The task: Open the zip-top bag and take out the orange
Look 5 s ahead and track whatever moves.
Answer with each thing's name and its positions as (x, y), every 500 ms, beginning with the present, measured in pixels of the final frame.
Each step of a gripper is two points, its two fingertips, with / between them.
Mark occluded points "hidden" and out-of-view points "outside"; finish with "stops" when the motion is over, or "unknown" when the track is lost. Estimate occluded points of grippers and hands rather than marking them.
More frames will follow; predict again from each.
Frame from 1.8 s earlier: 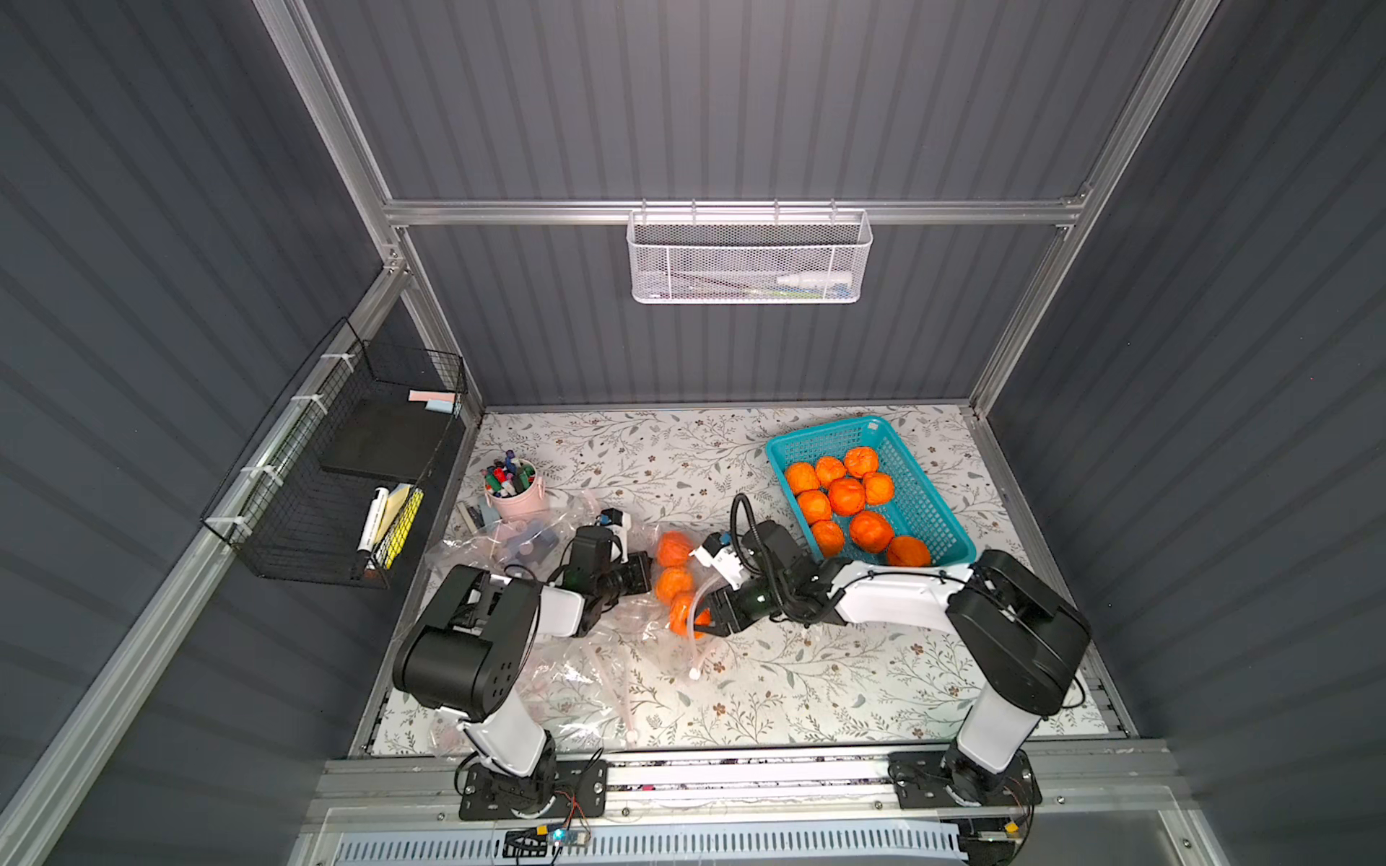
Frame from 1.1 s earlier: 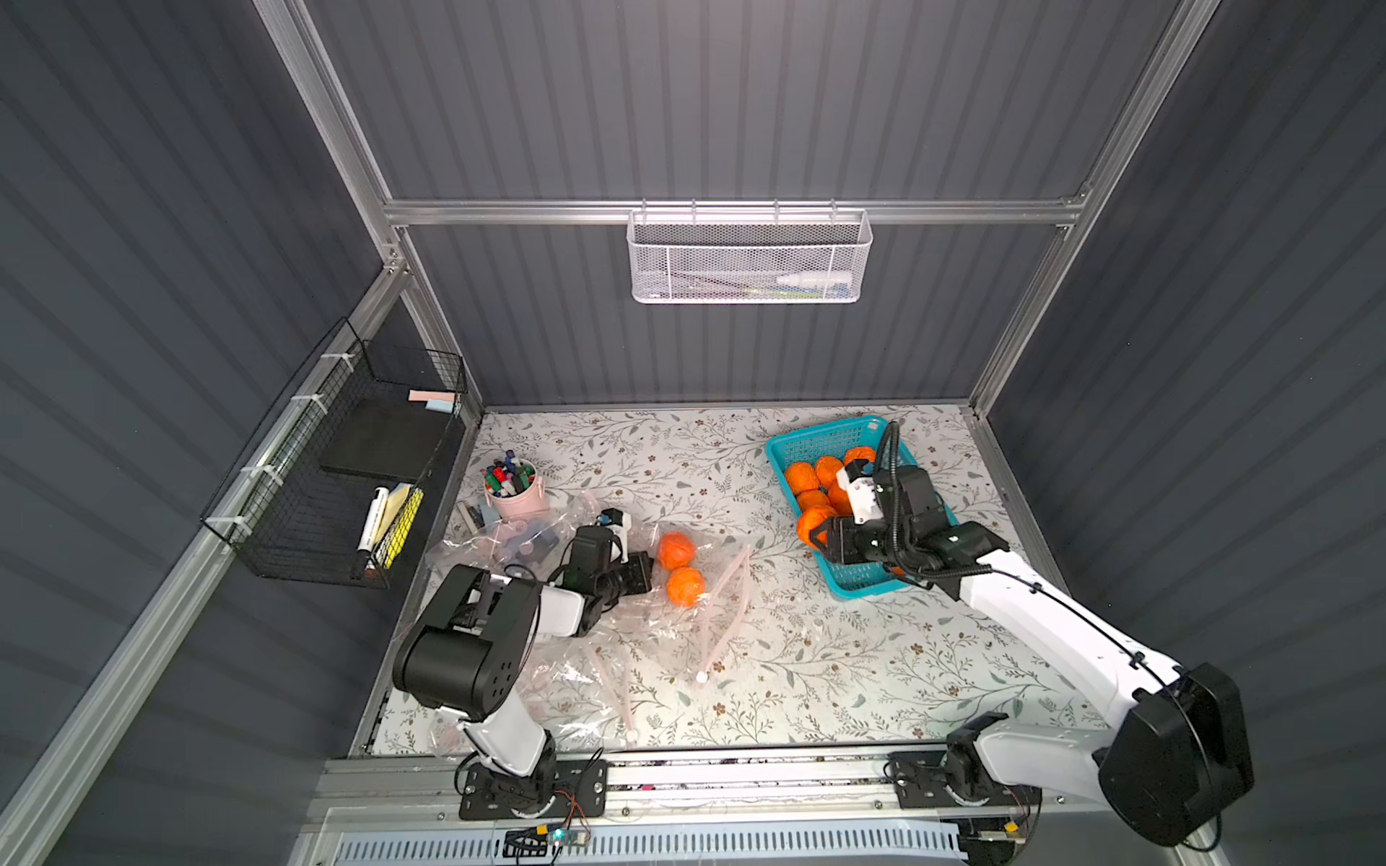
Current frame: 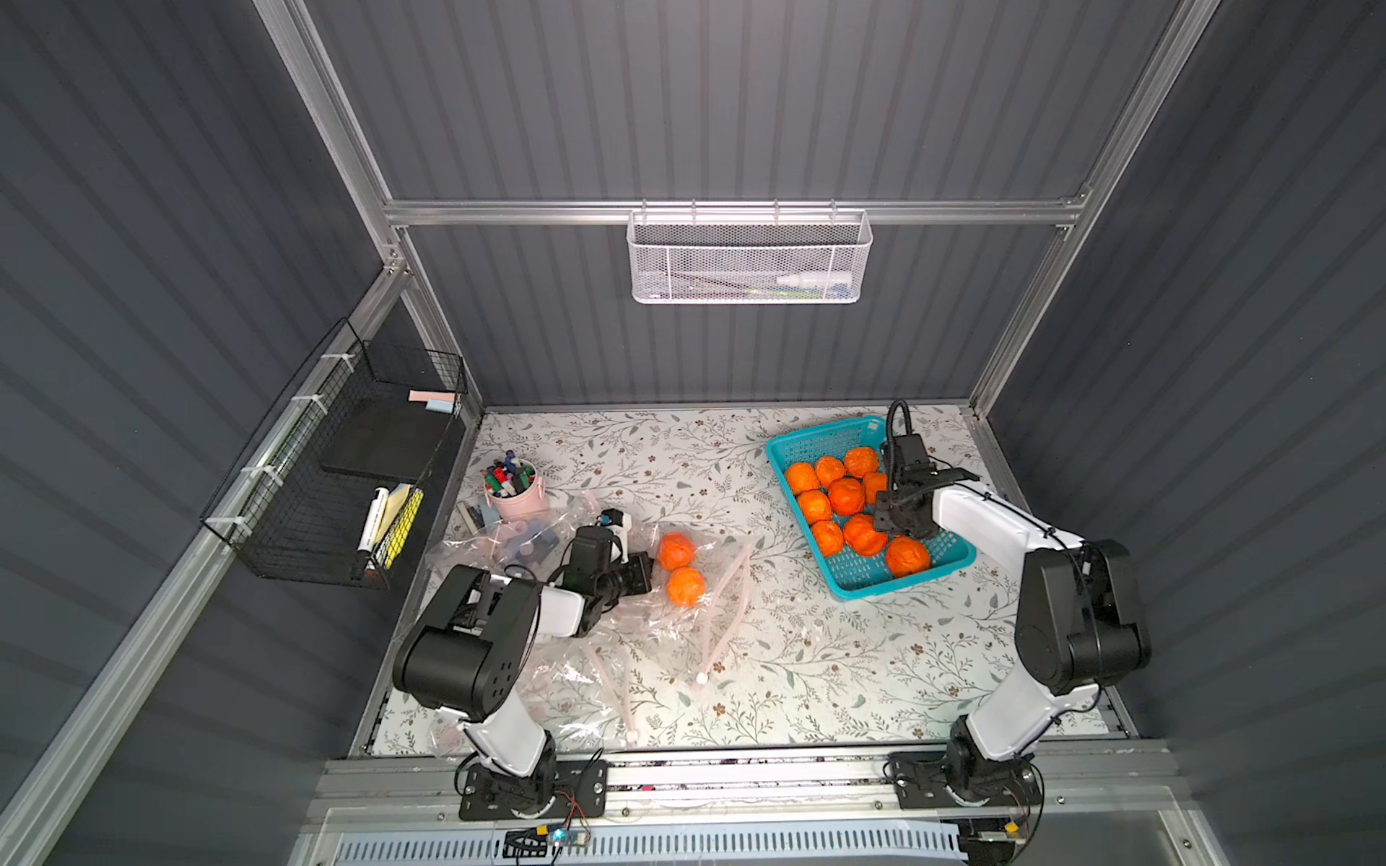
orange: (684, 585) (684, 585) (684, 585) (684, 585) (685, 584) (689, 582) (690, 582) (695, 588) (719, 593) (801, 574) (895, 560)
right gripper: (877, 526)/(881, 500) (881, 515)/(886, 487) (842, 539)/(847, 513) (739, 601)/(745, 581) (710, 603)/(711, 578) (690, 589)/(685, 563) (686, 591)/(680, 564) (690, 600)/(682, 573) (716, 604)/(710, 579) (785, 582)/(785, 559) (866, 562)/(868, 538)

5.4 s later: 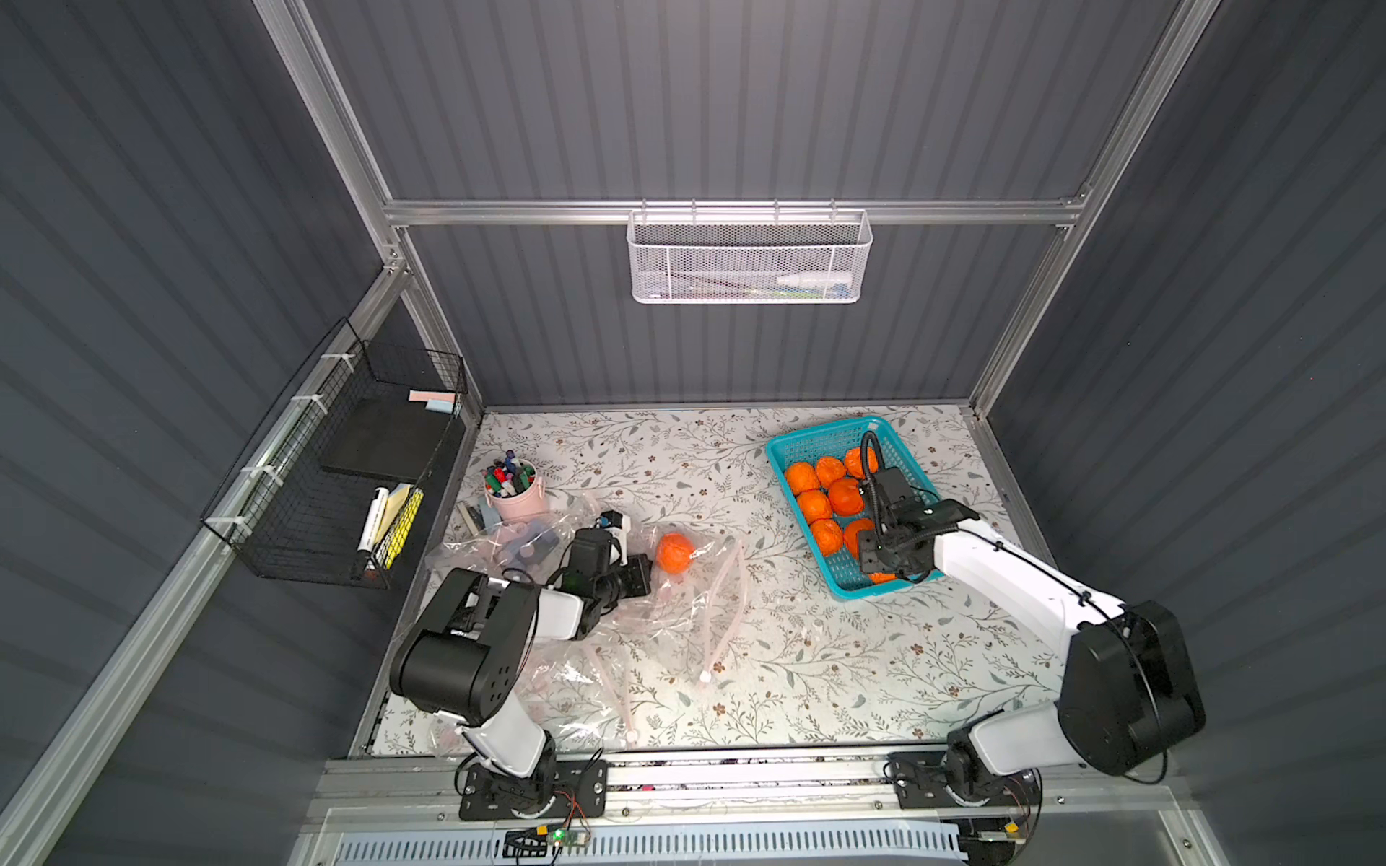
clear zip-top bag: (686, 595) (686, 595) (686, 595) (686, 595) (685, 595) (676, 588) (670, 578) (667, 571) (671, 578) stops
left gripper: (652, 567)/(652, 580) (652, 567)/(652, 580) (652, 567)/(652, 580) (652, 567)/(652, 580) (652, 567)/(652, 580) (652, 567)/(652, 580) (650, 567)/(650, 580) (650, 567)/(650, 580) (650, 567)/(650, 580) (654, 554)/(654, 566) (665, 532)/(664, 544)
right gripper: (864, 574)/(868, 550) (860, 572)/(877, 556) (853, 567)/(871, 552) (840, 543)/(842, 517) (750, 596)/(750, 573) (706, 596)/(701, 571) (682, 581)/(672, 555) (673, 569)/(662, 545) (682, 581)/(671, 557) (690, 589)/(681, 567) (697, 596)/(688, 572)

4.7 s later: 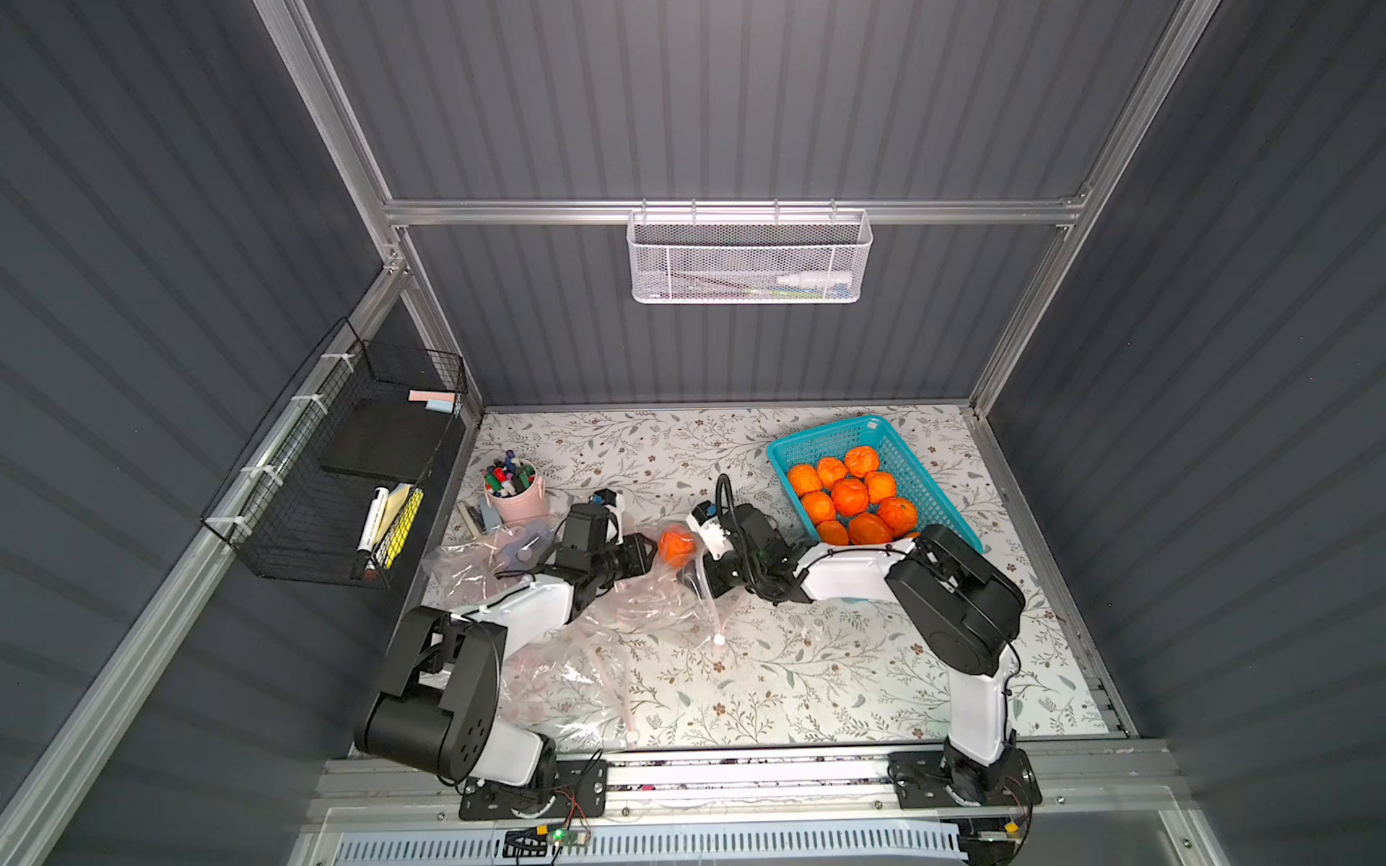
orange: (676, 548) (682, 541) (695, 541) (702, 541) (722, 553) (743, 565) (781, 571) (830, 574) (860, 576) stops
left gripper: (656, 548)/(656, 559) (671, 522)/(669, 535) (671, 539)/(669, 550) (667, 539)/(665, 550) (666, 542)/(665, 553) (665, 544)/(665, 555) (664, 540)/(664, 551) (663, 530)/(662, 542) stops
right gripper: (693, 591)/(684, 569) (700, 600)/(691, 574) (704, 585)/(695, 559) (697, 561)/(691, 530) (720, 571)/(714, 543) (742, 581)/(738, 556) (779, 585)/(775, 560) (824, 585)/(821, 559) (854, 578)/(852, 551) (860, 560)/(861, 533) (860, 555)/(862, 527)

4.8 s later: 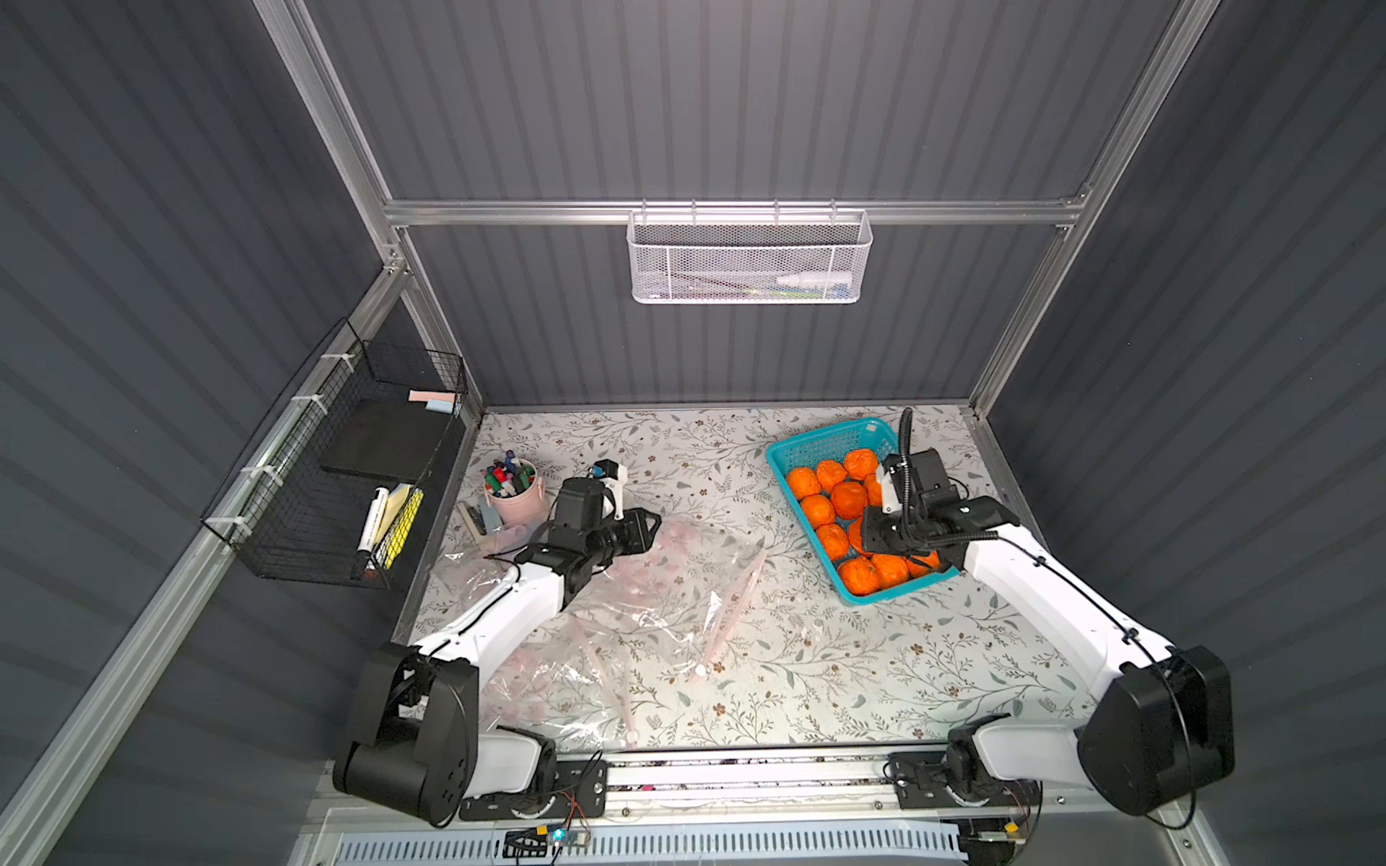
orange: hidden hidden hidden hidden hidden hidden hidden (889, 522) (869, 529) (853, 535) (853, 535)
orange: (890, 567) (890, 569) (891, 572) (892, 573) (892, 572) (892, 572) (892, 572) (878, 572) (843, 573) (814, 574) (814, 574)
orange: (860, 576) (858, 576) (859, 580) (859, 581) (858, 579) (857, 577) (856, 575) (841, 572) (804, 567) (775, 563) (775, 563)
teal plastic basket: (873, 509) (873, 509) (873, 511) (873, 513) (873, 513) (873, 513) (873, 513) (864, 513) (841, 513) (823, 513) (823, 513)
orange: (816, 509) (816, 509) (816, 513) (816, 515) (816, 515) (816, 515) (816, 514) (809, 511) (792, 505) (777, 500) (777, 500)
orange: (849, 498) (849, 498) (849, 502) (849, 504) (849, 504) (850, 504) (851, 504) (845, 504) (829, 504) (816, 504) (816, 504)
orange: (879, 489) (879, 489) (879, 491) (879, 491) (879, 491) (879, 491) (879, 491) (874, 494) (861, 501) (851, 507) (851, 507)
orange: (832, 539) (832, 539) (832, 543) (832, 546) (832, 546) (832, 544) (832, 542) (821, 539) (796, 534) (775, 530) (775, 530)
orange: (866, 533) (866, 533) (866, 535) (866, 537) (866, 537) (867, 537) (868, 537) (859, 537) (834, 538) (814, 539) (814, 539)
orange: (923, 554) (923, 554) (923, 556) hidden hidden hidden hidden (909, 556) (879, 564) (855, 572) (855, 572)
left gripper: (661, 520)/(658, 533) (661, 520)/(658, 533) (661, 520)/(658, 533) (661, 520)/(658, 533) (661, 520)/(658, 533) (661, 520)/(658, 533) (661, 520)/(658, 533) (660, 519)/(658, 532) (658, 518)/(656, 531) (650, 518)/(648, 535) (614, 524)/(622, 552)
right gripper: (864, 550)/(866, 522) (853, 562)/(855, 534) (849, 569)/(851, 540) (852, 573)/(854, 545) (856, 580)/(858, 552) (877, 563)/(881, 535) (910, 532)/(916, 504) (923, 515)/(932, 487) (908, 519)/(917, 490) (906, 529)/(916, 501) (940, 556)/(956, 528)

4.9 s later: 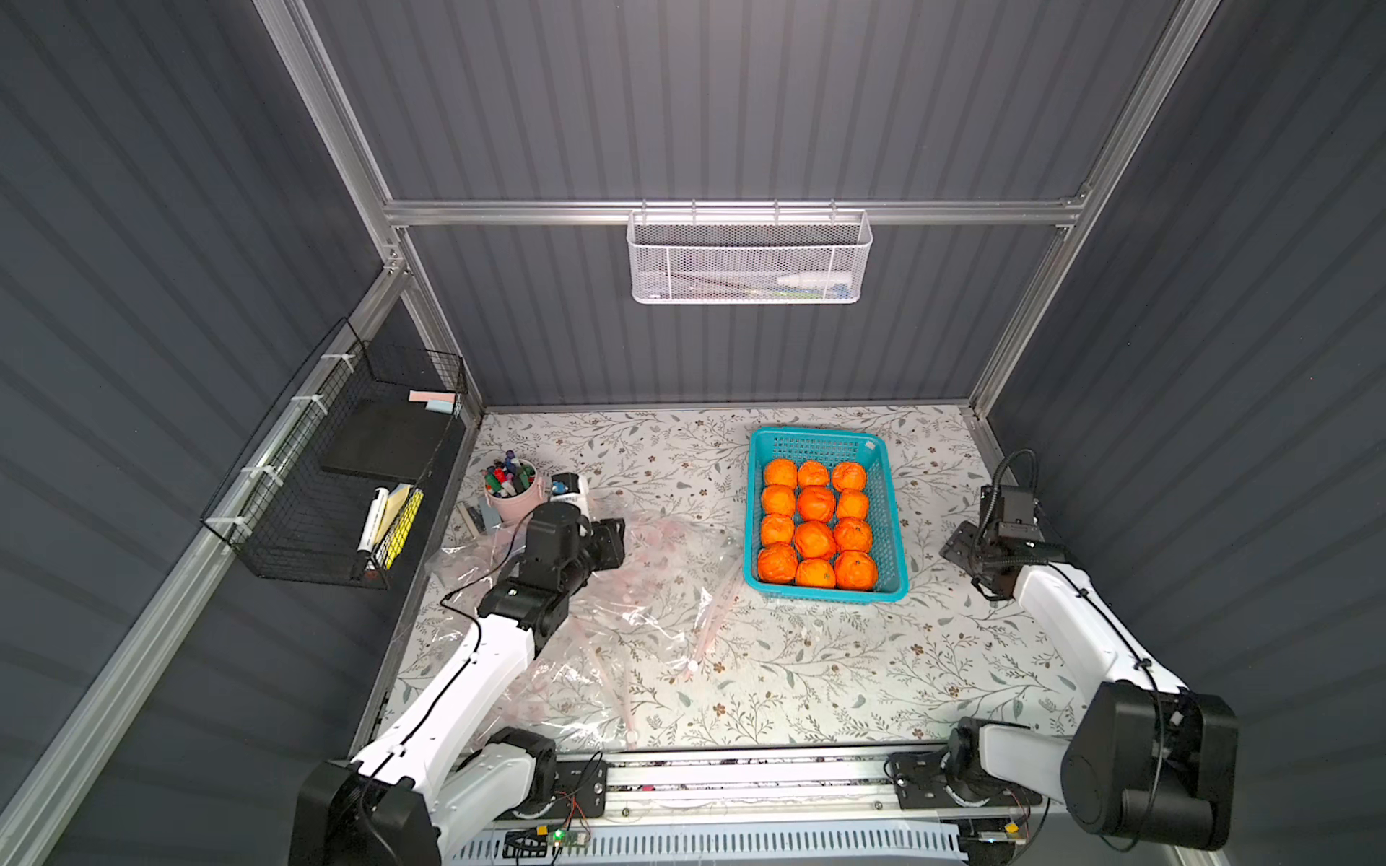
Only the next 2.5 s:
left gripper: (624, 522)/(624, 554) (574, 531)/(614, 543) (542, 529)/(609, 530) (534, 517)/(602, 520) (524, 511)/(593, 513) (520, 511)/(589, 511)
right gripper: (942, 556)/(957, 528) (934, 555)/(950, 527) (915, 546)/(949, 529) (896, 528)/(955, 528) (897, 515)/(959, 520) (894, 515)/(959, 520)

